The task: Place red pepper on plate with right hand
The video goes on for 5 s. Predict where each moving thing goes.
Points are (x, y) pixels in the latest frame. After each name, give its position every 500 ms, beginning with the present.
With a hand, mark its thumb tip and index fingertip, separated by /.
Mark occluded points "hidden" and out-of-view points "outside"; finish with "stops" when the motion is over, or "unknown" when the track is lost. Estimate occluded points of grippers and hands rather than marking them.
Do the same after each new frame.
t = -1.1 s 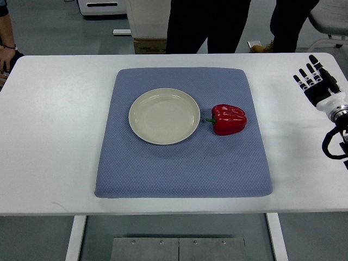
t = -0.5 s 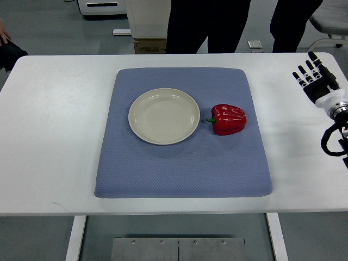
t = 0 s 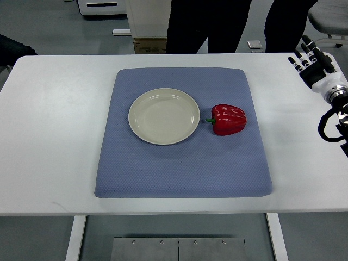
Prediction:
red bell pepper: (228, 120) (228, 120) (228, 120) (228, 120) (228, 120) (228, 120) (228, 120) (228, 120) (228, 120) (230, 92) (220, 75)
right robot hand: (314, 49)/(304, 36) (321, 37)/(309, 24) (324, 24)/(319, 11) (289, 22)/(298, 2) (262, 56)/(260, 13) (252, 83)/(242, 43) (242, 110)/(224, 72) (233, 131)/(210, 98) (227, 133)/(208, 111) (227, 107)/(210, 84) (217, 91)/(200, 66)

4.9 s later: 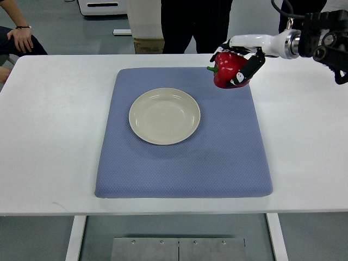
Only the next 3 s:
red bell pepper: (231, 70) (189, 90) (177, 97) (185, 98) (182, 102) (177, 109) (181, 109)
right robot hand: (228, 86)/(211, 60) (184, 106)/(167, 81) (171, 111)/(158, 87) (178, 111)/(169, 88) (175, 114)/(166, 91) (168, 100)/(157, 56) (196, 72)/(197, 28)

